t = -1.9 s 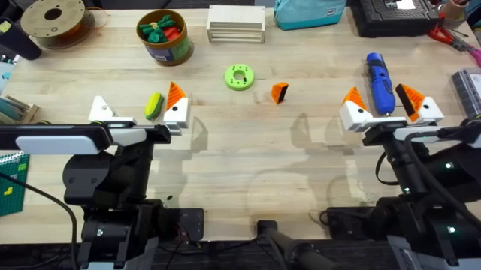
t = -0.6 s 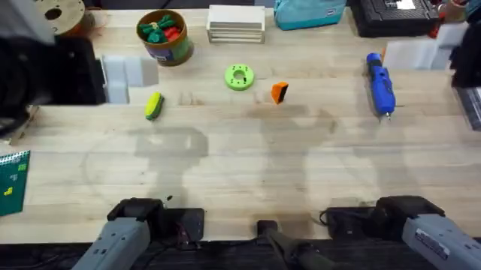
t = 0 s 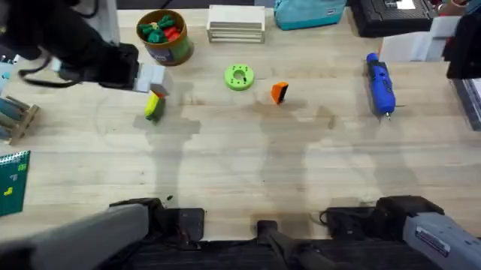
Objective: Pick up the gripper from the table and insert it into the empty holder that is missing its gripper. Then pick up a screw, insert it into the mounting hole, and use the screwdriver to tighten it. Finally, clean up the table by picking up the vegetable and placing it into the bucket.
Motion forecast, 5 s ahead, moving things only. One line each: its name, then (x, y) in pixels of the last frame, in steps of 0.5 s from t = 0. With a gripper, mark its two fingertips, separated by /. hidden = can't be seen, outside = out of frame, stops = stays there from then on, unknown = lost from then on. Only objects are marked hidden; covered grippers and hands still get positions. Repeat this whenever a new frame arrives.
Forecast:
left gripper: (94, 81)/(161, 96) (107, 99)/(162, 109) (120, 101)/(158, 110) (126, 101)/(158, 108) (114, 91)/(174, 99) (80, 65)/(179, 63) (72, 53)/(186, 49) (100, 63)/(195, 67) (129, 73)/(204, 85) (143, 89)/(209, 99) (167, 96)/(225, 120)

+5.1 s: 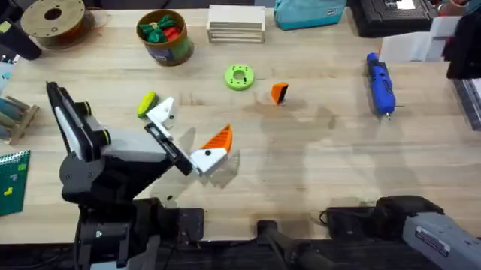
orange gripper finger with black pad: (280, 92) (280, 92) (280, 92) (280, 92) (280, 92) (280, 92) (280, 92) (280, 92) (279, 93) (270, 100) (257, 89)
left gripper: (172, 97)/(229, 124) (180, 99)/(235, 136) stops
right gripper: (379, 49)/(385, 52) (379, 49)/(385, 52) (371, 51)/(378, 53) (353, 54)/(362, 56) (334, 57)/(345, 60) (314, 65)/(328, 66) (291, 80)/(309, 77) (268, 95)/(289, 88) (273, 96)/(283, 93) (269, 97)/(276, 98) (258, 85)/(264, 88)

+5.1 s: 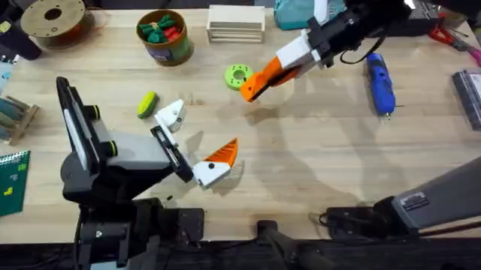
orange gripper finger with black pad: (255, 86) (243, 85) (221, 101) (205, 111) (198, 114) (197, 117) (196, 117) (193, 114) (192, 114) stops
right gripper: (256, 82)/(262, 86) (247, 82)/(252, 87) (227, 96)/(232, 101) (212, 106)/(217, 111) (205, 108)/(211, 114) (204, 110)/(209, 116) (203, 109)/(208, 115) (200, 106)/(205, 113) (198, 106)/(204, 113) (196, 107)/(201, 114) (194, 108)/(200, 114)

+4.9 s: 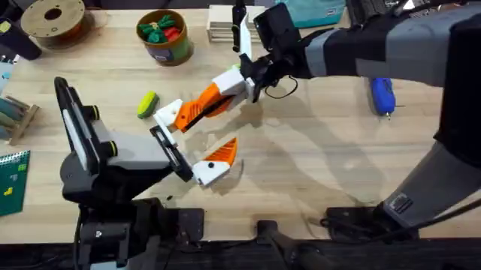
orange gripper finger with black pad: (189, 116) (185, 117) (190, 110) (184, 113) (184, 113) (185, 113) (185, 113) (182, 112) (180, 110) stops
left gripper: (180, 99)/(236, 137) (179, 98)/(235, 135) (181, 100)/(236, 137) (179, 100)/(234, 133) (179, 100)/(235, 133) (179, 100)/(235, 133) (180, 100)/(235, 133) (176, 100)/(232, 129) (172, 99)/(229, 126) (171, 98)/(228, 124) (177, 99)/(228, 126)
right gripper: (195, 107)/(201, 114) (190, 109)/(195, 116) (192, 103)/(198, 110) (186, 107)/(191, 114) (185, 107)/(191, 114) (185, 107)/(190, 114) (185, 107)/(190, 114) (181, 106)/(186, 113) (177, 104)/(182, 111) (175, 103)/(180, 110) (176, 103)/(184, 112)

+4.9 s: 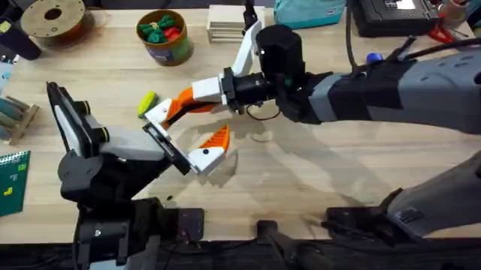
orange gripper finger with black pad: (177, 110) (183, 111) (188, 113) stops
left gripper: (171, 98)/(228, 124) (204, 101)/(232, 130) (209, 104)/(236, 135) stops
right gripper: (175, 103)/(180, 110) (177, 106)/(198, 121) (207, 100)/(216, 116) (213, 107)/(218, 118) (215, 114)/(218, 119) (230, 121)/(233, 124) (261, 79)/(264, 83) (265, 78)/(268, 82) (247, 79)/(255, 80) (240, 83)/(250, 80) (233, 86)/(245, 80)

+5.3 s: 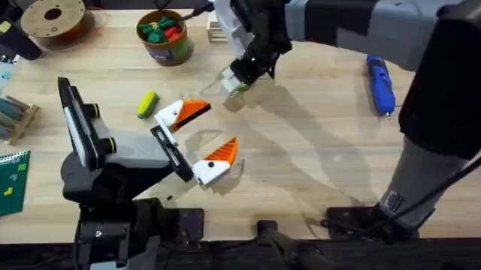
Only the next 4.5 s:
right gripper: (228, 89)/(242, 80) (228, 88)/(241, 79) (228, 87)/(240, 79) (228, 86)/(240, 78) (230, 84)/(238, 79) (232, 83)/(237, 79) (233, 81)/(236, 79) stops

